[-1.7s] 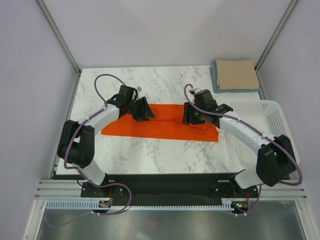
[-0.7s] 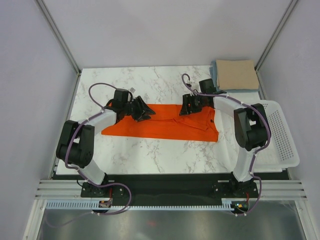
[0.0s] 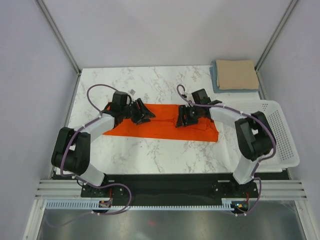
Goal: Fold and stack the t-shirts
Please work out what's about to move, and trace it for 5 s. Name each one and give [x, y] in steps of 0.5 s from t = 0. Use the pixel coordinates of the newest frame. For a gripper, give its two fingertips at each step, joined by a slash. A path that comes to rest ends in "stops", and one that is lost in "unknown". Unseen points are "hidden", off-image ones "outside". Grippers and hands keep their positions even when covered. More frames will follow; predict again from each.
robot's left gripper: [150, 120]/[155, 116] [165, 128]/[170, 126] [172, 128]/[177, 126] [175, 128]/[177, 127] [177, 127]/[177, 127] [177, 127]/[177, 127] [176, 126]/[176, 126] [175, 126]/[175, 126] [173, 126]/[173, 126] [172, 126]/[175, 125] [167, 119]/[171, 117]
robot's right gripper: [176, 127]/[182, 126] [190, 120]/[197, 122] [207, 127]/[212, 129] [205, 130]/[208, 132] [204, 131]/[205, 132] [205, 129]/[205, 129] [204, 129]/[204, 129] [204, 131]/[204, 131] [206, 134]/[206, 134] [209, 108]/[213, 109] [207, 106]/[211, 108]

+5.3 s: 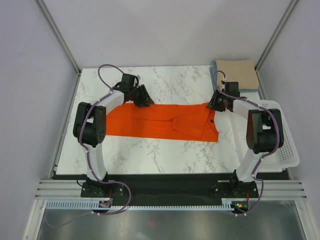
robot's left gripper: [150, 105]/[154, 103] [139, 104]/[142, 102] [139, 104]/[143, 101] [161, 111]/[166, 109] [171, 126]/[175, 125] [171, 128]/[176, 127] [173, 127]/[175, 126] [174, 127]/[174, 127] [173, 125]/[173, 125] [170, 127]/[173, 127] [153, 109]/[157, 108]
robot's right gripper: [207, 107]/[211, 108] [212, 111]/[212, 111] [212, 112]/[215, 113] [210, 118]/[213, 119] [201, 134]/[204, 136] [198, 134]/[201, 136] [199, 135]/[200, 136] [199, 135]/[199, 135] [199, 137]/[199, 137] [199, 137]/[201, 139] [201, 114]/[203, 115]

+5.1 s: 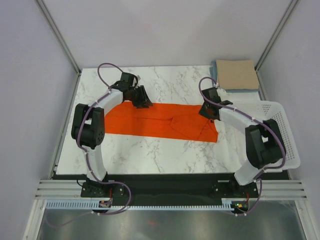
orange t-shirt: [161, 121] [161, 120] [156, 114] [151, 109] [151, 108] [152, 108] [152, 108] [154, 105] stops
robot's left gripper: [149, 107]/[152, 105] [132, 109]/[135, 107] [117, 108]/[121, 104] [120, 105]/[125, 102] [139, 124]/[144, 122] [138, 114]/[143, 112] [135, 112]/[140, 110] [123, 109]/[129, 107] [108, 117]/[113, 113] [97, 98]/[101, 93] [89, 104]/[93, 99]
robot's right gripper: [202, 114]/[204, 115] [204, 113]/[206, 114] [191, 97]/[193, 97] [185, 86]/[189, 86] [197, 90]/[200, 93] [203, 106]/[205, 108] [206, 100]/[206, 100] [204, 83]/[204, 83] [199, 89]/[203, 92] [149, 128]/[154, 130] [129, 137]/[135, 140]

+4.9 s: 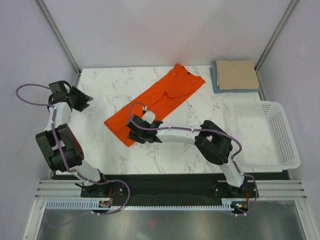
orange t-shirt: [154, 104] [154, 104] [157, 106] [168, 117] [172, 122] stops
robot's left gripper: [89, 104]/[92, 98] [91, 104]/[94, 99] [94, 106]/[97, 101] [126, 117]/[130, 114] [144, 152]/[149, 150] [146, 160]/[151, 158] [146, 162]/[146, 161] [142, 159]/[147, 159] [142, 163]/[147, 161] [143, 164]/[147, 163] [146, 166]/[146, 166]
robot's right gripper: [129, 136]/[135, 139] [130, 140]/[136, 143] [142, 146]/[142, 146] [178, 161]/[178, 161] [187, 165]/[192, 165] [186, 168]/[191, 168] [188, 170]/[188, 170] stops

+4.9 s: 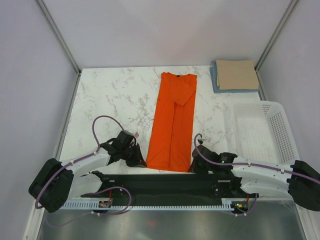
orange t-shirt: [173, 123] [174, 125] [175, 124] [176, 117] [176, 109] [176, 105] stops
robot's left gripper: [145, 165]/[146, 165] [148, 166]/[148, 166] [149, 166]/[149, 166] [157, 151]/[157, 151] [157, 113]/[157, 113] [159, 101]/[159, 101] [158, 98]/[158, 98] [150, 103]/[155, 99] [155, 121]/[160, 119] [155, 125]/[159, 124] [157, 126]/[157, 126]
robot's right gripper: [189, 171]/[189, 171] [191, 173]/[191, 173] [192, 170]/[192, 170] [195, 154]/[195, 154] [196, 121]/[196, 121] [194, 106]/[194, 106] [195, 104]/[195, 104] [193, 105]/[198, 106] [194, 128]/[198, 128] [192, 129]/[195, 129] [193, 130]/[193, 130]

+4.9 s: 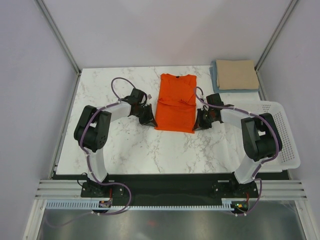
orange t-shirt: [176, 104] [176, 109] [177, 111] [177, 113] [177, 116] stops
robot's left gripper: [157, 126]/[157, 126] [157, 134]/[157, 134] [155, 135]/[156, 134] [157, 134]/[157, 134] [155, 143]/[155, 143] [154, 140]/[157, 140] [161, 124]/[163, 123] [162, 121]/[163, 121] [160, 110]/[161, 110] [153, 113]/[156, 112] [157, 118]/[161, 116]
robot's right gripper: [193, 130]/[193, 130] [196, 137]/[196, 137] [196, 138]/[196, 138] [196, 136]/[196, 136] [198, 145]/[198, 145] [200, 140]/[201, 141] [195, 128]/[195, 128] [193, 125]/[193, 125] [192, 113]/[192, 113] [194, 115]/[196, 115] [184, 117]/[184, 117]

